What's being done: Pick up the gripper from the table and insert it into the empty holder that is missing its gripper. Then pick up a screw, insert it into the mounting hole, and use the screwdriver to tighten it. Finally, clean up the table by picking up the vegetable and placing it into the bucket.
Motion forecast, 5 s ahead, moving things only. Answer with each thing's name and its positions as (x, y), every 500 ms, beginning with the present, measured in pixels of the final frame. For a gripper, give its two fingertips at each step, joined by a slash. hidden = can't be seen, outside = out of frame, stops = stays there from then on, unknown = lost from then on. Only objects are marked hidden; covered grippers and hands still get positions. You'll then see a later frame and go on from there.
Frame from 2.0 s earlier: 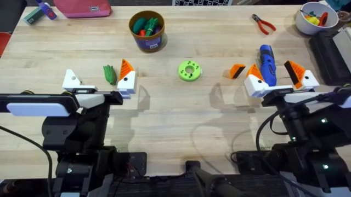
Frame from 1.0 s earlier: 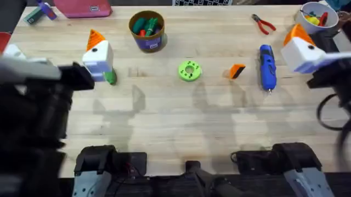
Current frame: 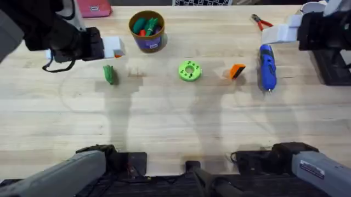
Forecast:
robot's left gripper: (87, 60)/(117, 54) (98, 61)/(121, 51) (102, 77)/(123, 67) (111, 73)/(111, 73) (107, 66)/(107, 66) (78, 53)/(106, 39) (82, 46)/(115, 35) (80, 45)/(118, 38) (64, 46)/(106, 39) (59, 40)/(103, 35) (66, 30)/(107, 28)

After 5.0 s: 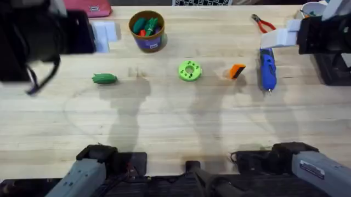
robot's left gripper: (66, 30)/(107, 28) (93, 41)/(129, 42) (132, 54)/(158, 68) (155, 78)/(174, 97) (164, 87)/(179, 114) (166, 89)/(180, 118) (166, 89)/(180, 119) (164, 86)/(179, 114) stops
robot's right gripper: (267, 43)/(300, 43) (267, 43)/(300, 43) (267, 43)/(300, 43) (267, 43)/(300, 43) (267, 43)/(300, 43) (267, 44)/(300, 43) (267, 43)/(300, 43) (267, 43)/(300, 43) (267, 43)/(300, 43) (267, 43)/(300, 43) (264, 51)/(297, 50)

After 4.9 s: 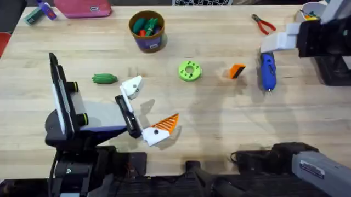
orange gripper finger with black pad: (237, 71) (237, 71) (237, 71) (237, 71) (237, 71) (237, 68) (229, 52) (195, 22) (173, 46) (167, 72) (161, 83)
robot's right gripper: (266, 47)/(300, 47) (239, 54)/(269, 54) (229, 62)/(255, 63) (229, 66)/(251, 67) (233, 70)/(246, 70) (240, 69)/(240, 69) (234, 46)/(234, 46) (201, 25)/(201, 25) (183, 48)/(183, 48) (176, 72)/(176, 72) (171, 81)/(171, 81)

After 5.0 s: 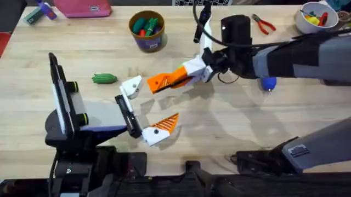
orange gripper finger with black pad: (161, 83) (157, 89) (156, 89) (153, 89) (152, 89) (151, 88) (148, 86) (143, 86) stops
robot's right gripper: (171, 81)/(171, 81) (167, 87)/(167, 87) (166, 88)/(166, 88) (163, 90)/(163, 90) (162, 88)/(162, 88) (161, 87)/(161, 87) (157, 84)/(157, 84) (150, 83)/(150, 83) (148, 84)/(148, 84) (147, 83)/(147, 83) (143, 79)/(148, 88)

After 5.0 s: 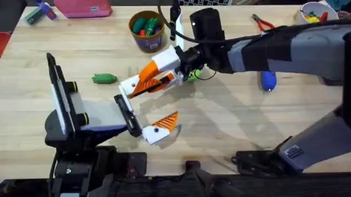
robot's right gripper: (143, 79)/(148, 88) (146, 72)/(154, 83) (187, 52)/(203, 61) (206, 58)/(231, 51) (193, 63)/(212, 58) (189, 68)/(203, 65) (190, 73)/(202, 71) (188, 74)/(198, 73) (188, 74)/(197, 74) (191, 75)/(194, 75) (192, 75)/(192, 75)

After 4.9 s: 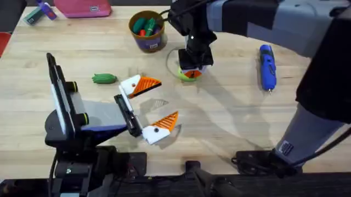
lime green ring-shaped screw holder: (189, 71) (194, 74) stops
small black screw: (193, 76) (196, 70) (194, 50) (193, 45) hidden hidden hidden hidden hidden hidden hidden
robot's right gripper: (192, 75)/(192, 75) (195, 74)/(195, 74) (193, 46)/(193, 46) (196, 47)/(196, 47) (188, 38)/(188, 38) (171, 48)/(171, 48) (162, 58)/(162, 58) (146, 66)/(146, 66) (139, 72)/(139, 72) (133, 79)/(133, 79) (134, 80)/(134, 80)

